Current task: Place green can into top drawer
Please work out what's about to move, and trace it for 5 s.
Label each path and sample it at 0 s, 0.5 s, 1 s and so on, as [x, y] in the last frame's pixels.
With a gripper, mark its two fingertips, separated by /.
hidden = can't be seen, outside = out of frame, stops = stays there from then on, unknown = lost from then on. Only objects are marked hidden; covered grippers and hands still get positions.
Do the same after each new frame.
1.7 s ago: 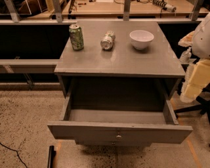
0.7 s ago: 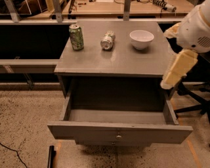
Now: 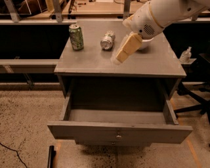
robot gripper with yellow fingers: [115, 62]/[124, 23] [108, 58]/[118, 27] [101, 53]/[111, 31] [95, 51]/[106, 33] [92, 49]/[103, 31] [83, 45]/[96, 28] [76, 43]/[89, 26] [72, 42]/[83, 26] [69, 41]/[80, 25] [67, 41]/[77, 24] [68, 38]/[72, 30]

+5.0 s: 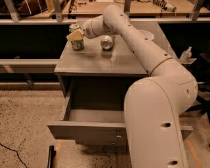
green can: [76, 37] [77, 36] [82, 36] [87, 36] [93, 37] [99, 42] [99, 43] [102, 48] [108, 60] [113, 72] [115, 77]
robot gripper with yellow fingers: [68, 38]/[72, 30] [70, 36]/[74, 28] [74, 36]/[78, 28] [80, 37]/[84, 28] [86, 37]/[90, 29] [91, 43]/[95, 34] [92, 44]/[95, 35] [94, 49]/[98, 39] [98, 60]/[103, 51] [103, 72]/[107, 62] [104, 77]/[109, 67]

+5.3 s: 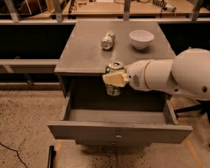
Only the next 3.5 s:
green can: [115, 79] [117, 87] [119, 94] [118, 98] [118, 100] [119, 103] [120, 105] [119, 106]
robot gripper with yellow fingers: [104, 79]/[109, 68] [108, 87]/[112, 78] [111, 95]/[114, 86] [111, 99]/[115, 90] [111, 103]/[115, 93] [110, 105]/[123, 90] [110, 108]/[131, 88] [113, 99]/[134, 84]

